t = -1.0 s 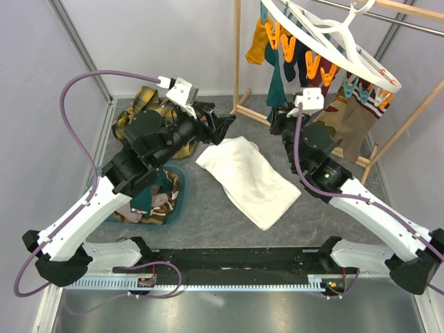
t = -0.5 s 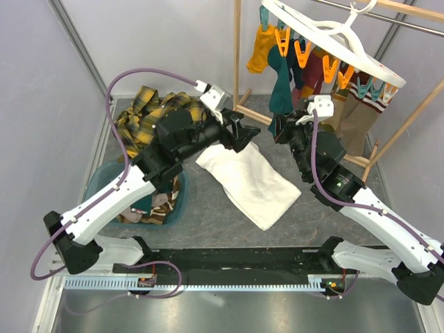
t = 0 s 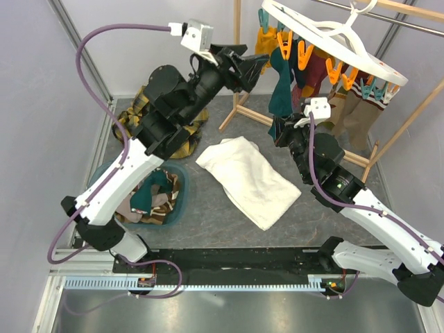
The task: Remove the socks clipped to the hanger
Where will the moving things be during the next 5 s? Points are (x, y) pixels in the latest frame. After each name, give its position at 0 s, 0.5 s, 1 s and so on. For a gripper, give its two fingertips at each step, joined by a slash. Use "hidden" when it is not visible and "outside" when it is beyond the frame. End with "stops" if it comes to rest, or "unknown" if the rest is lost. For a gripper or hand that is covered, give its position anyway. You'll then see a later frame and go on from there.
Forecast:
teal sock: (280, 92) (280, 95) (277, 97) (272, 116) (271, 124) (262, 138) (205, 149) (160, 179) (144, 198) stops
orange clothes clip: (285, 44) (284, 44) (284, 43) (281, 40) (295, 45) (293, 41) (281, 34) (272, 31) (271, 30) (274, 32) (275, 32)
robot's left gripper: (247, 46)/(268, 55) (272, 32)/(293, 40) (272, 24)/(293, 33) (286, 34)/(287, 35) (278, 41)/(293, 49) (217, 93)/(241, 106) (151, 153)/(174, 167) (116, 158)/(138, 173) (115, 158)/(139, 172) stops
robot's right gripper: (277, 115)/(277, 115) (274, 116)/(274, 116) (270, 117)/(270, 117) (269, 118)/(269, 118) (269, 119)/(269, 119) (262, 138)/(262, 138) (205, 158)/(205, 158) (140, 170)/(141, 169) (137, 204)/(145, 198) (134, 193)/(151, 180) (172, 172)/(195, 161)

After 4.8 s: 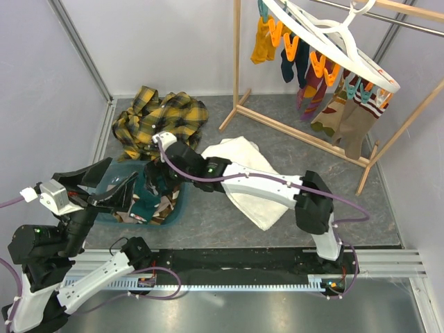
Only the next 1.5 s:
robot's left gripper: (112, 157)/(137, 170) (135, 153)/(159, 167) (161, 154)/(183, 168) unknown
robot's right gripper: (148, 186)/(167, 174) (204, 148)/(231, 141) (233, 149)/(261, 145) unknown

